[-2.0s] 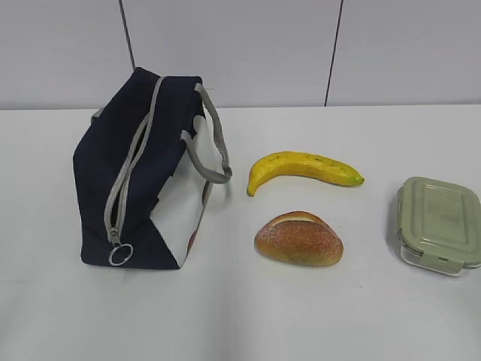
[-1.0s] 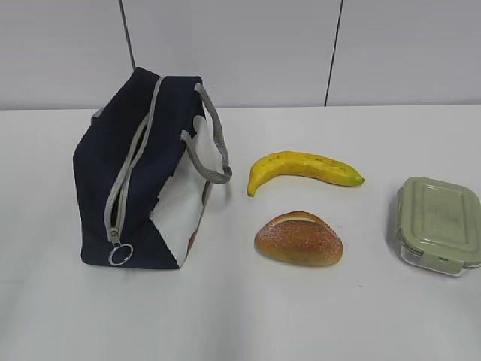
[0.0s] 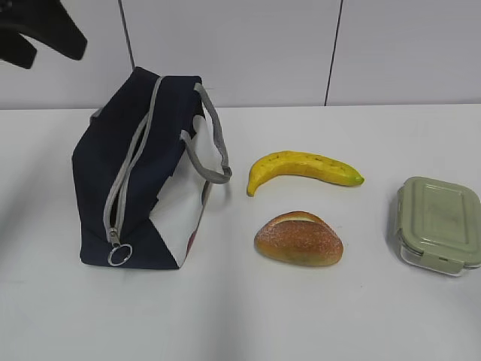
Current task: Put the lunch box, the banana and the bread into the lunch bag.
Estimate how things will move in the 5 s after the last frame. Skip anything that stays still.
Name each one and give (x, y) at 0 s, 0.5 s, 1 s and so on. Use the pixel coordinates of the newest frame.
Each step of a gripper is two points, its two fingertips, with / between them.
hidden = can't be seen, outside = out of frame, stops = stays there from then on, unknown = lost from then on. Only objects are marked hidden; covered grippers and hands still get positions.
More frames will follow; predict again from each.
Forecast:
navy and white lunch bag: (148, 170) (148, 170) (147, 170) (147, 169) (150, 168) (155, 165) (159, 163) stops
robot's left gripper: (41, 61)/(80, 53) (94, 96)/(126, 92) (112, 113)/(123, 112) (117, 112)/(117, 112) (124, 111)/(124, 111) (140, 101)/(140, 101) (143, 99)/(144, 99) stops
robot's right gripper: outside outside outside outside outside outside outside outside outside (461, 179)/outside outside

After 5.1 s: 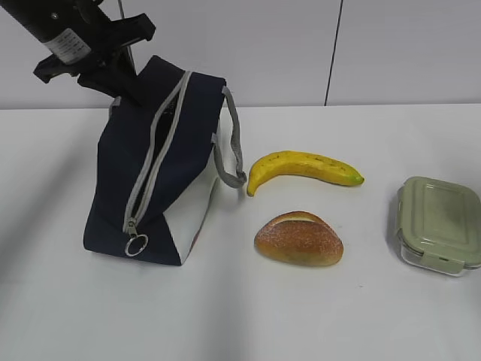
green-lidded lunch box: (440, 226) (440, 226) (440, 226) (440, 226) (436, 224) (416, 217) (411, 214) (408, 212) (405, 209) (402, 207) (396, 205)
robot's right gripper: outside outside outside (478, 222)/outside (457, 223)/outside (433, 216)/(457, 234) (428, 215)/(450, 236) (427, 212)/(446, 232) (426, 206)/(442, 222) (423, 203)/(437, 218) (417, 200)/(430, 215)

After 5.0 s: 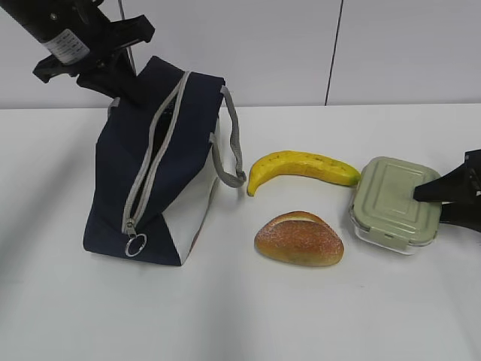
navy and white lunch bag: (159, 162) (159, 162) (160, 162) (164, 160) (168, 157) (171, 157) (172, 157) (171, 157) (163, 158) (161, 160) (160, 163)
green-lidded lunch box: (395, 205) (394, 186) (354, 160) (303, 83) (243, 75) (222, 112) (206, 130) (184, 137) (165, 151) (162, 157) (157, 168)
robot's left gripper: (143, 103)/(143, 103) (143, 103)/(143, 103) (147, 102)/(147, 102) (153, 98)/(153, 98) (151, 93)/(151, 93) (152, 93)/(152, 93) (153, 92)/(153, 92) (152, 93)/(152, 93) (151, 93)/(151, 93) (152, 104)/(152, 104) (149, 107)/(149, 107)
robot's right gripper: (417, 199)/(429, 214) (415, 180)/(425, 196) (371, 150)/(382, 167) (322, 70)/(334, 90) (265, 45)/(281, 68) (236, 101)/(255, 117) (226, 99)/(249, 110) (183, 118)/(208, 128) (162, 139)/(187, 147) (161, 141)/(186, 149) (154, 158)/(178, 168)

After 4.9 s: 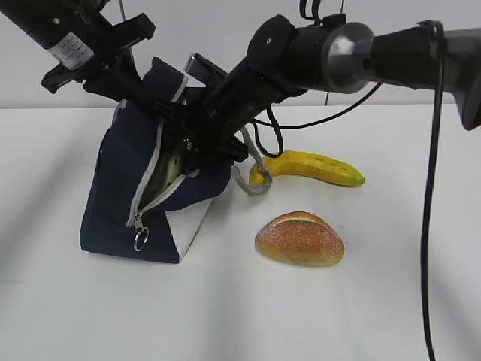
green-lidded lunch box: (157, 168) (156, 171) (154, 174) (152, 175) stops
yellow banana: (304, 169) (304, 169) (304, 169) (304, 169) (304, 169) (304, 169) (304, 169) (304, 169) (304, 164) (304, 159) (309, 127)
robot's left gripper: (150, 106)/(150, 106) (145, 108)/(145, 108) (144, 109)/(144, 109) (144, 110)/(144, 110) (143, 110)/(143, 110) (141, 111)/(141, 111) stops
robot's right gripper: (155, 156)/(179, 165) (146, 151)/(178, 165) (170, 129)/(204, 145) (262, 64)/(294, 62) (330, 125)/(353, 105) (325, 161)/(341, 133) (328, 170)/(343, 147) (320, 173)/(334, 149) (317, 186)/(330, 163) (318, 172)/(325, 161) (333, 152)/(341, 141)

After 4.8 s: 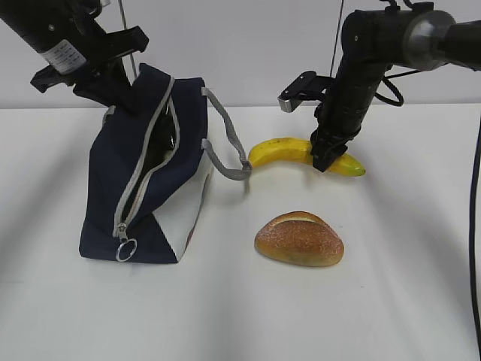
yellow banana: (304, 156) (316, 85) (323, 30) (286, 32) (229, 60) (211, 107) (221, 124) (221, 134) (206, 136) (191, 137) (174, 148)
robot's left gripper: (138, 112)/(138, 112) (138, 113)/(138, 113) (143, 110)/(143, 110) (143, 110)/(143, 110) (144, 110)/(144, 110) stops
robot's right gripper: (321, 166)/(328, 155) (358, 107)/(368, 95) (338, 43)/(353, 36) (282, 38)/(300, 48) (225, 90)/(243, 103) (218, 135)/(238, 146) (217, 142)/(238, 154) (223, 153)/(245, 163) (205, 142)/(228, 152) (174, 141)/(197, 151) (154, 143)/(193, 159)

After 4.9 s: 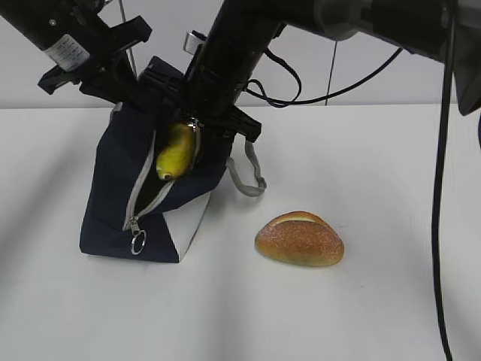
yellow banana: (175, 147) (167, 156) (160, 162) stops
brown bread roll: (299, 239) (299, 239) (299, 239) (299, 239) (299, 239) (299, 239) (299, 239) (312, 229) (330, 206) (274, 142) (204, 97)
robot's right gripper: (159, 145)/(194, 159) (154, 119)/(196, 131) (216, 114)/(258, 110) (329, 214)/(360, 184) (341, 206)/(366, 172) (309, 231)/(318, 189) (296, 255)/(303, 215) (303, 255)/(306, 231) (332, 209)/(338, 185) (263, 140)/(287, 130) (185, 92)/(211, 103)

